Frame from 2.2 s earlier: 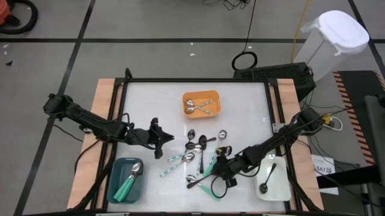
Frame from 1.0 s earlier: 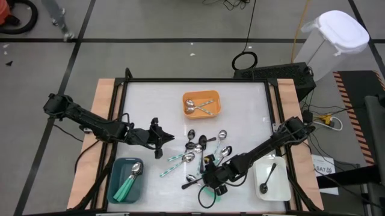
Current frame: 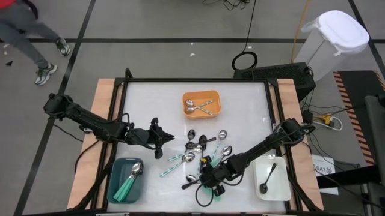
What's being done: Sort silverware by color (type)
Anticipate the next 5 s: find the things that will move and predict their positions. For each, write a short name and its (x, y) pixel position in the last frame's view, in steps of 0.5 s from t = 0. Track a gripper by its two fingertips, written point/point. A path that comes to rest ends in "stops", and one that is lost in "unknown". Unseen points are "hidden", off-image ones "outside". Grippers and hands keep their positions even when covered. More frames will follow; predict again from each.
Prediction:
large black spoon: (202, 178) (202, 179) (208, 179) (223, 176) (226, 174) (229, 183) (234, 189) (238, 193) stops
robot's left gripper: (174, 137)/(175, 138) (174, 137)/(175, 139) (175, 137)/(176, 138) (181, 141)/(181, 143) (204, 154)/(204, 157) (219, 165)/(219, 169) (230, 169)/(229, 173) (232, 175)/(231, 179) (233, 169)/(231, 179) (238, 170)/(235, 182) (239, 174)/(238, 182)
robot's right gripper: (203, 180)/(201, 175) (202, 177)/(202, 176) (209, 178)/(209, 178) (223, 175)/(223, 175) (225, 173)/(225, 172) (229, 181)/(229, 181) (233, 188)/(233, 187) (237, 192)/(236, 191) stops

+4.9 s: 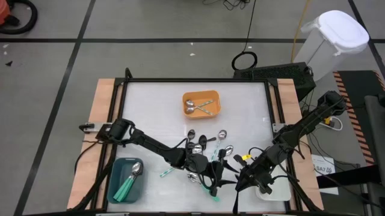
large black spoon: (238, 193) (239, 191) (240, 172) (243, 166) (247, 163) (245, 161) (243, 159) (244, 159) (251, 161) (257, 163) (262, 166)
robot's left gripper: (239, 173)/(237, 183) (238, 177)/(238, 178) (238, 166)/(238, 167) (236, 156)/(236, 156) (235, 158)/(235, 158) (231, 159)/(231, 159) (229, 158)/(229, 158) (229, 161)/(230, 163) (228, 165)/(231, 172) stops
robot's right gripper: (236, 191)/(236, 191) (236, 191)/(236, 190) (232, 181)/(229, 175) (234, 163)/(235, 151) (239, 160)/(240, 148) (239, 159)/(240, 151) (242, 160)/(242, 158) (242, 157)/(242, 157) (251, 160)/(251, 159) (262, 163)/(262, 163) (265, 164)/(265, 164)

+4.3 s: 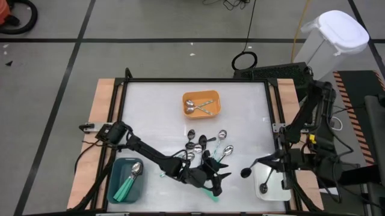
large black spoon: (255, 163) (260, 165) (265, 167) (269, 169) (271, 173) (269, 178) stops
robot's left gripper: (228, 166)/(231, 173) (228, 166)/(231, 174) (228, 167)/(231, 174) (228, 167)/(231, 174) (228, 167)/(231, 174) (228, 167)/(231, 174) (226, 166)/(229, 173) (222, 153)/(225, 160) (216, 146)/(219, 152) (216, 149)/(218, 155) (217, 150)/(219, 156)
robot's right gripper: (258, 161)/(258, 161) (265, 166)/(265, 165) (265, 157)/(265, 157) (266, 161)/(266, 161) (267, 163)/(267, 162) (267, 165)/(269, 160) (266, 174)/(267, 168) (255, 169)/(256, 162) (255, 153)/(256, 146) (255, 148)/(257, 142) (255, 148)/(256, 142)

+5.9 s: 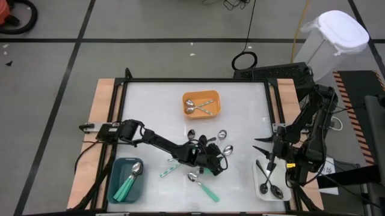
spoon with mint green handle: (218, 160) (218, 161) (218, 162) (218, 164) (218, 164) (219, 166) (220, 171) (219, 177) (218, 179) stops
robot's left gripper: (219, 151)/(222, 157) (219, 154)/(221, 159) (221, 157)/(223, 163) (220, 160)/(222, 166) (220, 161)/(221, 164) (221, 163)/(222, 165) (225, 169)/(225, 171) (223, 178)/(223, 180) (221, 180)/(222, 182) stops
robot's right gripper: (253, 145)/(254, 139) (253, 146)/(254, 139) (253, 146)/(254, 139) (253, 146)/(254, 139) (253, 145)/(254, 139) (252, 145)/(254, 139) (249, 165)/(249, 159) (237, 188)/(236, 185) (235, 191)/(233, 188) (233, 184)/(231, 183) (231, 183)/(231, 183)

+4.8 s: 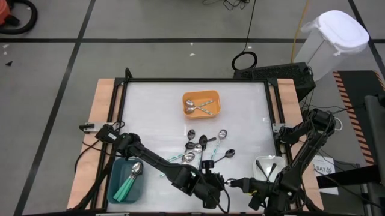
spoon with mint green handle: (217, 181) (217, 182) (217, 182) (217, 181) (217, 182) (217, 182) (209, 169) (203, 175) (201, 174) (186, 166) (155, 162)
robot's left gripper: (220, 182)/(221, 184) (219, 180)/(220, 184) (216, 179)/(217, 185) (207, 173)/(208, 180) (203, 175)/(204, 182) (203, 178)/(203, 182) (194, 171)/(195, 175) (181, 178)/(182, 182) (184, 173)/(185, 176) (180, 167)/(181, 170) (144, 170)/(147, 173)
robot's right gripper: (232, 183)/(230, 182) (231, 182)/(231, 182) (233, 184)/(233, 184) (234, 184)/(234, 184) (234, 185)/(234, 185) (234, 184)/(234, 184) (235, 184)/(233, 183) (234, 183)/(232, 181) (238, 187)/(236, 184) (238, 188)/(237, 184) (239, 190)/(237, 185)

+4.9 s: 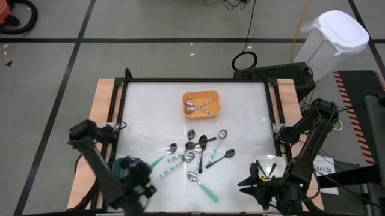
spoon with mint green handle: (159, 160) (139, 170) (134, 175) (132, 176) (132, 177) (131, 179) stops
robot's left gripper: (149, 166)/(152, 169) (128, 184)/(130, 186) (120, 191)/(123, 193) (116, 194)/(119, 196) (114, 195)/(117, 197) (113, 196)/(116, 198) (110, 192)/(115, 195) (110, 192)/(116, 195) (130, 181)/(135, 185) (156, 158)/(160, 163) (177, 148)/(180, 154)
robot's right gripper: (239, 190)/(237, 185) (239, 192)/(237, 187) (239, 192)/(237, 187) (239, 192)/(237, 187) (239, 194)/(238, 189) (239, 194)/(238, 189) (239, 194)/(238, 189) (239, 194)/(238, 189) (238, 192)/(236, 187) (232, 177)/(231, 173) (231, 168)/(230, 163)

